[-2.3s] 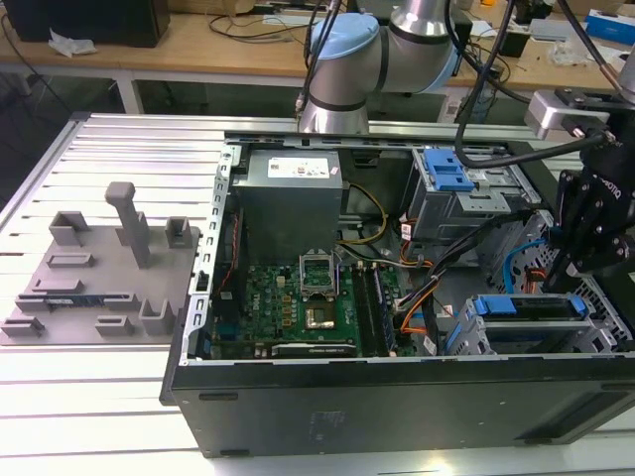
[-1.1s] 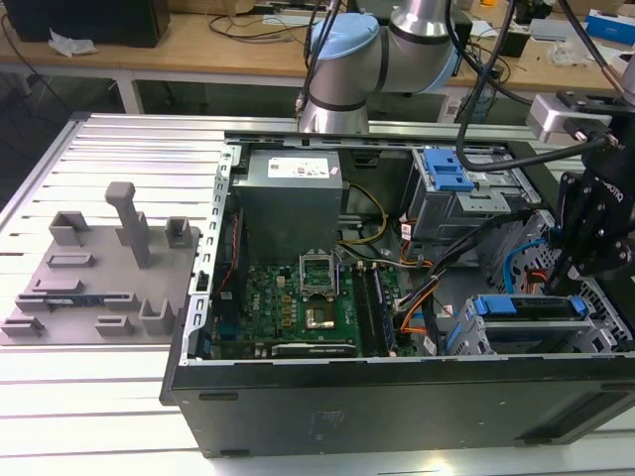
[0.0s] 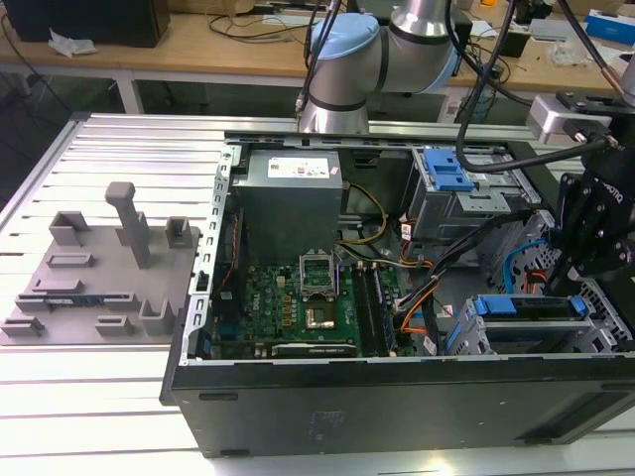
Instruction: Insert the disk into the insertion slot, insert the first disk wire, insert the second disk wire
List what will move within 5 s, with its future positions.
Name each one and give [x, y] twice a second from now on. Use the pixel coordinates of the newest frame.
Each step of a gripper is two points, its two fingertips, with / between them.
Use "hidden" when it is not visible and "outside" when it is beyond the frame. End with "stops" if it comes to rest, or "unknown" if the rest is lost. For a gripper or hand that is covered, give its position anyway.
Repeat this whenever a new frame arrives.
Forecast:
gripper: [563, 282]/[565, 286] [562, 282]/[565, 287] [562, 283]/[565, 288] [562, 284]/[564, 289] [561, 285]/[564, 290] [561, 286]/[563, 291] [560, 287]/[563, 292] [560, 288]/[562, 293] [559, 289]/[562, 294] [560, 292]/[562, 297] [561, 296]/[563, 302]

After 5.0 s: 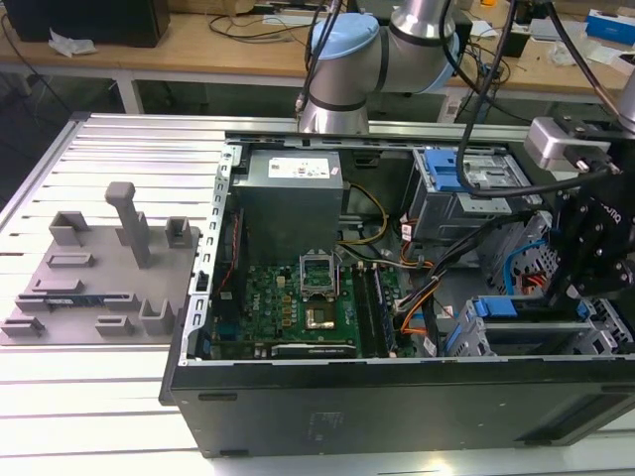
gripper: [561, 296]/[563, 302] [559, 289]/[568, 304] [574, 271]/[584, 287] [577, 268]/[587, 283] [576, 268]/[586, 283] stops

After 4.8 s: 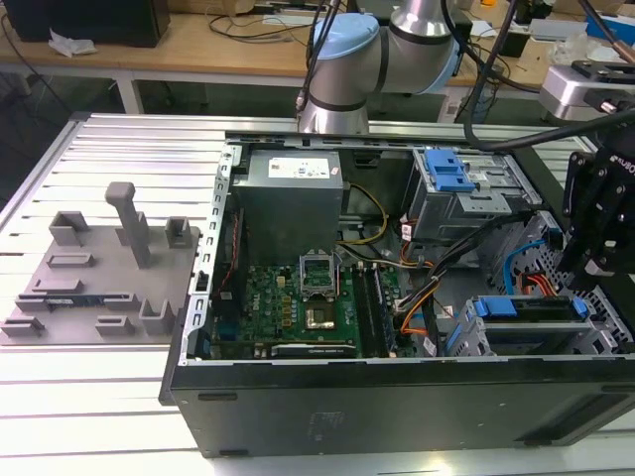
gripper: [571, 267]/[581, 283] [569, 258]/[579, 272] [570, 260]/[581, 273] [574, 263]/[587, 274] [575, 259]/[588, 269] [582, 254]/[596, 264] [583, 248]/[597, 256] [581, 234]/[595, 239] [571, 220]/[585, 224] [561, 221]/[574, 224] [557, 224]/[570, 227]

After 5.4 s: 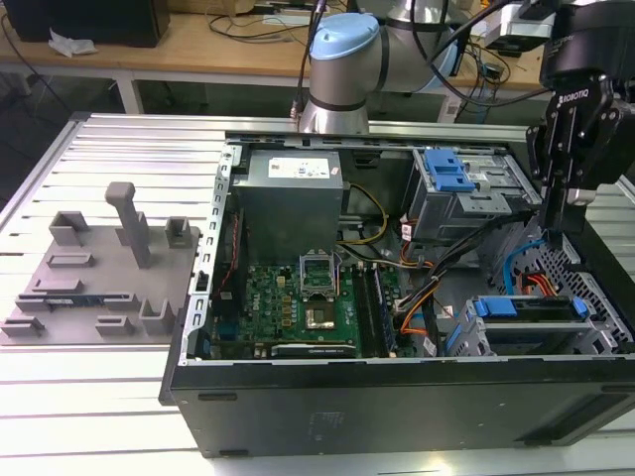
blue SATA data cable: [524, 252] [524, 252] [524, 252] [524, 252] [524, 252] [523, 253] [522, 254] [518, 253] [514, 252] stops
gripper: [556, 226]/[569, 229] [553, 229]/[566, 232] [552, 231]/[565, 235] [553, 233]/[566, 237] [551, 235]/[564, 239] [553, 237]/[558, 238] [553, 239]/[557, 240] [547, 241]/[551, 243] [540, 238]/[543, 240] [534, 235]/[537, 238] [534, 239]/[537, 242]

